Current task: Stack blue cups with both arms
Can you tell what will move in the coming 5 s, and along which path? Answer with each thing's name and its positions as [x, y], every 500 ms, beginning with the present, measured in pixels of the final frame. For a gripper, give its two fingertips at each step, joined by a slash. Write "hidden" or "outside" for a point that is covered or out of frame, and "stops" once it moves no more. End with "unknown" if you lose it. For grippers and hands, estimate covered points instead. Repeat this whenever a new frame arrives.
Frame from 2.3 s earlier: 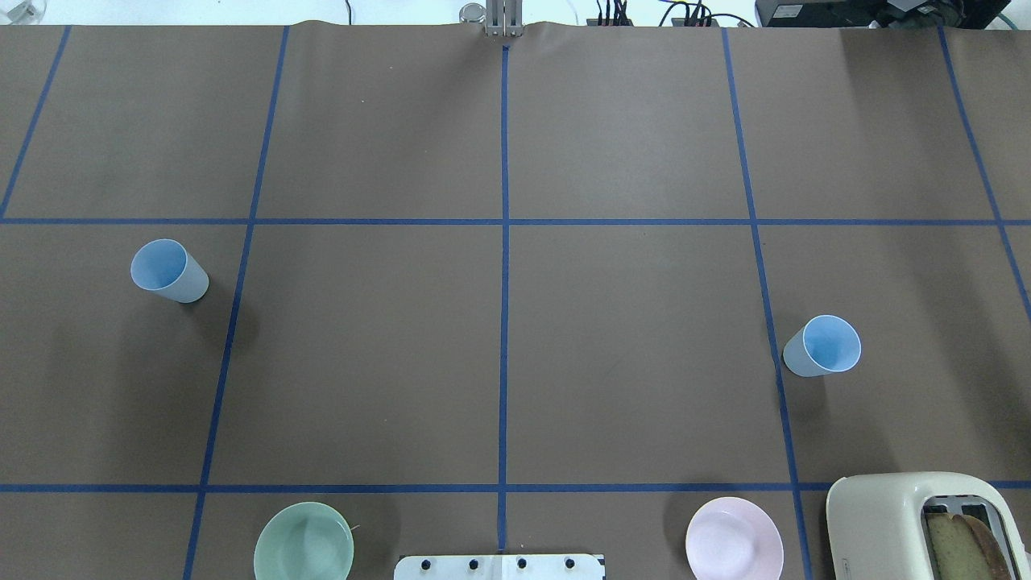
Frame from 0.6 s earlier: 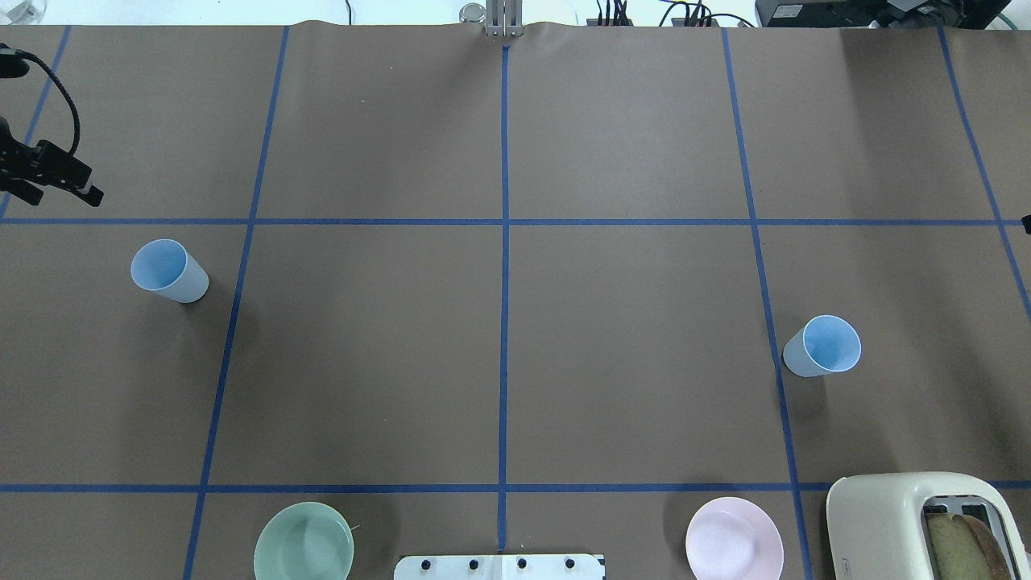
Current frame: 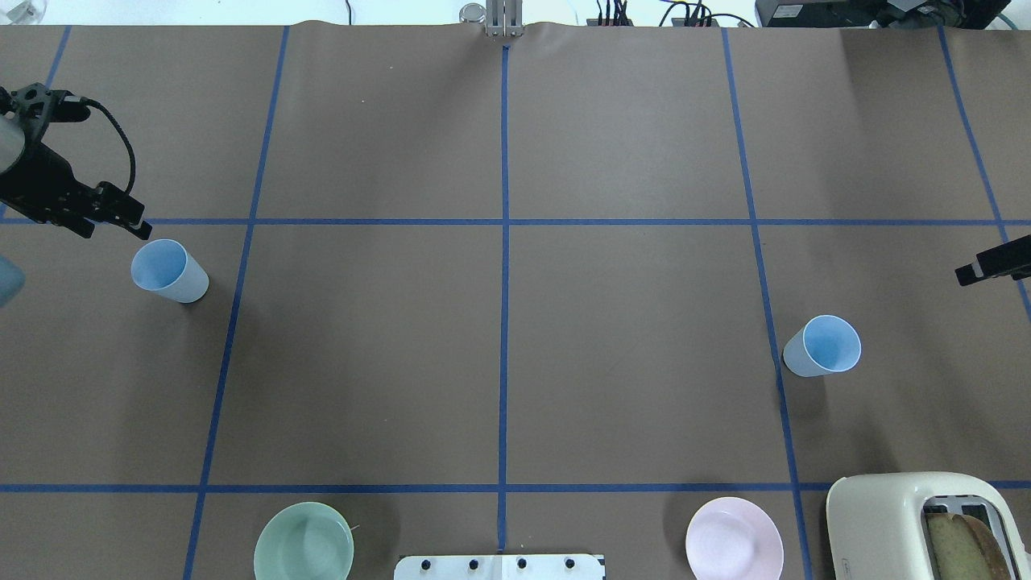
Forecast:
light blue cup: [169, 271] [169, 271] [169, 271] [185, 263] [226, 256] [321, 250] [415, 246] [473, 266] [495, 279] [502, 283] [505, 285]
robot's left gripper: [93, 230]/[146, 232] [110, 256]/[155, 259] [126, 272]/[158, 275] [151, 270]/[153, 270] [185, 246]/[187, 246] [299, 237]/[300, 237] [385, 249]/[387, 249] [448, 268]/[450, 268] [470, 281]/[472, 280] [476, 286]/[478, 285] [478, 285]/[481, 284]
robot's right gripper: [964, 276]/[1013, 270] [938, 291]/[987, 285] [924, 299]/[973, 291] [900, 316]/[946, 304] [880, 325]/[926, 311] [852, 329]/[899, 316] [846, 335]/[890, 321] [839, 346]/[880, 332] [826, 347]/[862, 334] [830, 350]/[847, 343] [841, 343]/[843, 342]

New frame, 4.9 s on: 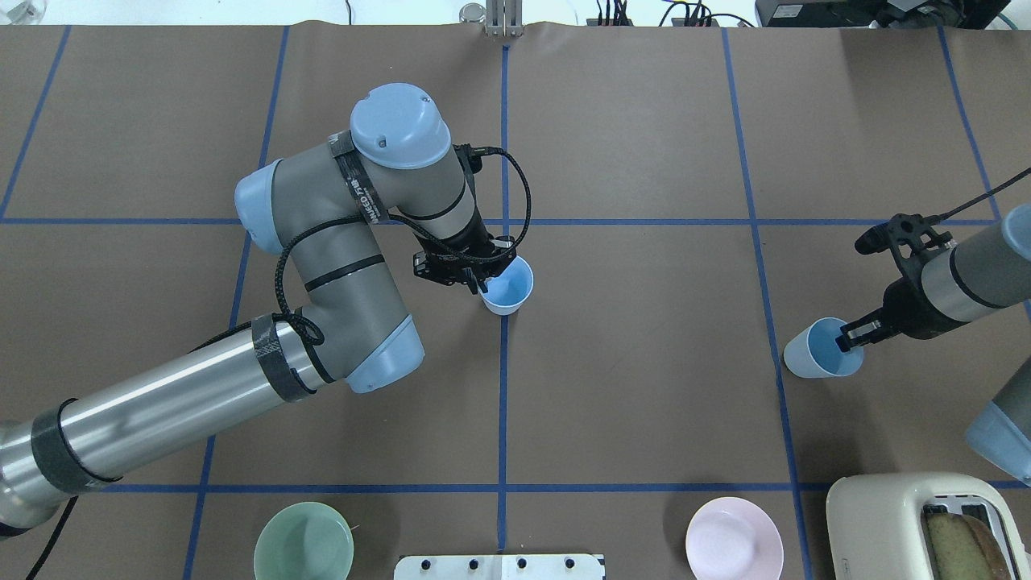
light blue cup: [823, 348] [813, 324] [751, 277] [680, 261] [601, 263] [568, 264] [535, 266] [502, 267] [499, 271] [501, 280] [501, 280]
robot's left gripper: [478, 285]/[480, 285] [460, 282]/[500, 275] [419, 261]/[463, 254] [333, 235]/[376, 233] [230, 227]/[272, 233] [167, 221]/[209, 232] [141, 220]/[186, 231] [135, 218]/[182, 230] [135, 218]/[182, 230] [134, 218]/[182, 230] [125, 211]/[174, 223]
robot's right gripper: [841, 344]/[843, 343] [837, 325]/[839, 324] [774, 275]/[776, 275] [702, 258]/[704, 257] [621, 263]/[623, 262] [559, 266]/[561, 265] [534, 260]/[536, 260] [527, 262]/[529, 262] [526, 265]/[528, 265] [524, 266]/[528, 265] [503, 260]/[553, 251]

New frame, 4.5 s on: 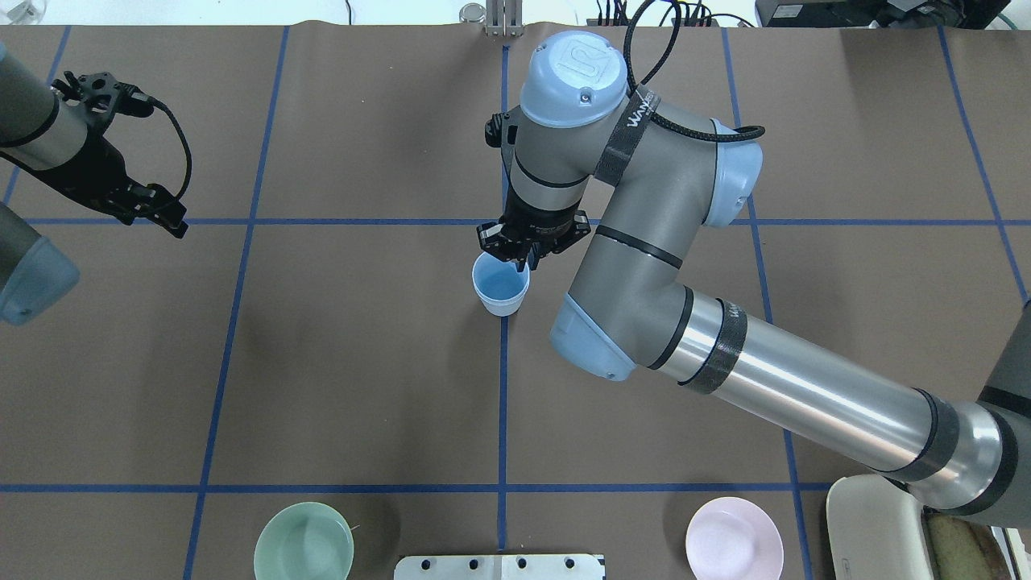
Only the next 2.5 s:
robot's left gripper: [134, 218]/[182, 230] [124, 210]/[173, 221] [64, 170]/[122, 179] outside/[21, 160] outside outside
robot's right gripper: [523, 265]/[528, 265] [502, 259]/[556, 250] [602, 196]/[667, 190] [777, 120]/[842, 109] [964, 128]/outside outside

